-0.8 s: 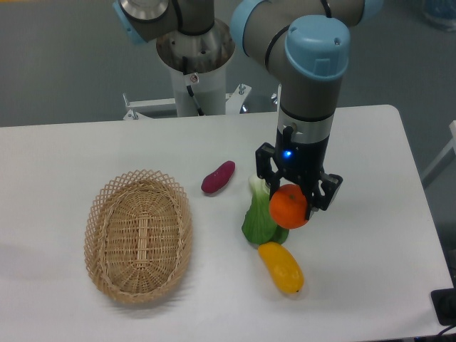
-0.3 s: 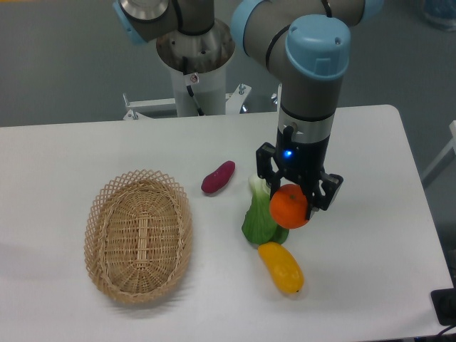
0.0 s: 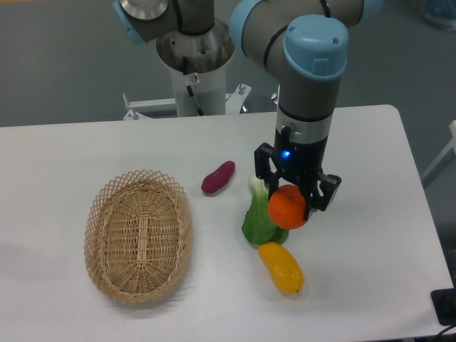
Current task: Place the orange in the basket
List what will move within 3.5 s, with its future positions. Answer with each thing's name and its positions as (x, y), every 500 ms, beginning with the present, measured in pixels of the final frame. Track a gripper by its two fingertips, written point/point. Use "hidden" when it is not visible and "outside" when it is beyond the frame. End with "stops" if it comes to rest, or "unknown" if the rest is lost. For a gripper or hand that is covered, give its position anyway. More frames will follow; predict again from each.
orange: (289, 207) (246, 214) (201, 226) (164, 240) (145, 244) (147, 251) stops
gripper: (306, 216)/(274, 199) (293, 215)/(262, 200) (209, 231)/(180, 217) (177, 249)/(152, 237) (162, 249)/(138, 236) (162, 251)/(128, 234) stops

